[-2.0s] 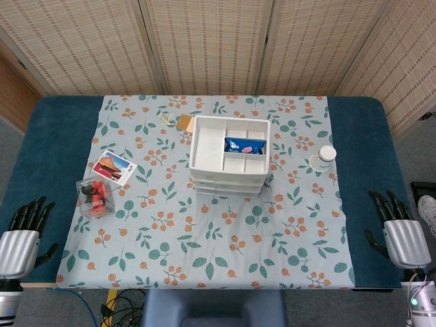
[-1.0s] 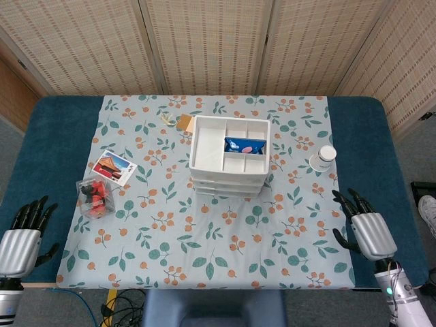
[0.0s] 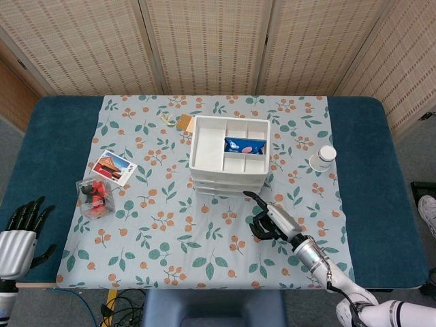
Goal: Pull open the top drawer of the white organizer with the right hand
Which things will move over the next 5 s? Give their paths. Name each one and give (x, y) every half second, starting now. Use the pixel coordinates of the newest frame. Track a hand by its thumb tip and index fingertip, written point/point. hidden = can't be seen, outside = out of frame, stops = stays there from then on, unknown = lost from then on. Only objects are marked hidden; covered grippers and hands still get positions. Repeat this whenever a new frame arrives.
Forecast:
clear plastic drawer: (227, 178) (227, 178) (227, 178) (227, 178) (226, 178) (226, 179) (226, 184) (227, 187) stops
right robot hand: (251, 225)/(244, 192) (232, 215)/(224, 185) (223, 211)/(214, 182) (225, 210)/(217, 182) (224, 208)/(216, 180) (225, 209)/(215, 183) (228, 216)/(215, 193) (234, 226)/(222, 198) (240, 233)/(227, 202) (255, 215)/(245, 183) (254, 217)/(241, 194)

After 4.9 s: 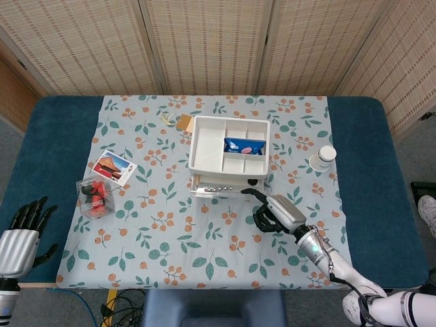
clear plastic drawer: (227, 187) (226, 191) (224, 199) (224, 203) (224, 200) stops
small black round cap: (253, 181) (252, 191) (251, 206) (251, 213) stops
left robot hand: (57, 245)/(57, 206) (57, 245)/(57, 206) (57, 246)/(57, 206) (56, 246)/(56, 207) (54, 246)/(53, 207) (52, 247)/(51, 209) (54, 248)/(53, 209) (54, 249)/(53, 210) (52, 250)/(50, 211) stops
right robot hand: (254, 216)/(241, 191) (253, 221)/(240, 203) (253, 234)/(237, 217) (251, 238)/(234, 221) (243, 224)/(223, 204) (242, 211)/(220, 196) (254, 210)/(241, 201) (255, 212)/(245, 204) (252, 212)/(242, 204) stops

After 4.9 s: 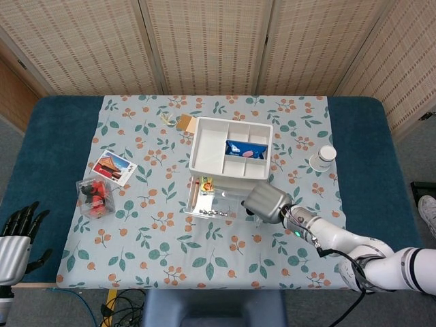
clear plastic drawer: (223, 199) (220, 200) (216, 200) stops
small black round cap: (250, 211) (245, 212) (241, 210) (240, 208) (240, 207) (239, 207) (236, 209) (233, 207) (232, 207) (231, 207) (228, 207)
right robot hand: (251, 213)/(243, 205) (247, 214)/(238, 205) (243, 213)/(234, 204) (242, 211)/(232, 201) (242, 211)/(233, 202) (242, 211)/(233, 204) (238, 212)/(230, 205) (237, 211)/(227, 202) (239, 212)/(231, 205) (237, 212)/(229, 206) (232, 211)/(224, 205)

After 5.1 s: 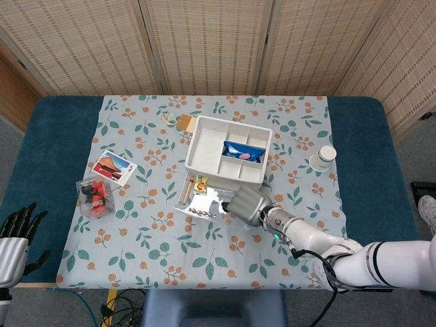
right robot hand: (231, 211)/(223, 204) (228, 210)/(218, 203) (225, 208)/(210, 196) (222, 207)/(199, 182) (222, 204)/(192, 174) (218, 208)/(191, 178) (221, 208)/(198, 188) (223, 209)/(204, 193) (223, 209)/(208, 197) (222, 210)/(209, 199) (221, 209)/(209, 201)

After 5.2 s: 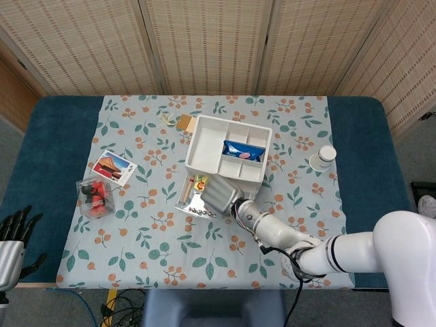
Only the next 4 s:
small black round cap: hidden hidden hidden hidden hidden (283, 205) (287, 216) (278, 219) (276, 221)
left robot hand: (45, 254)/(42, 214) (45, 253)/(42, 214) (45, 253)/(42, 214) (46, 253)/(42, 213) (50, 250)/(48, 211) (60, 248)/(58, 209) stops
right robot hand: (220, 209)/(210, 202) (219, 210)/(211, 203) (220, 210)/(213, 204) (220, 207)/(211, 198) (236, 204)/(225, 191) (286, 211)/(278, 198) (290, 221)/(283, 209) (286, 221)/(277, 208) (298, 213)/(282, 188)

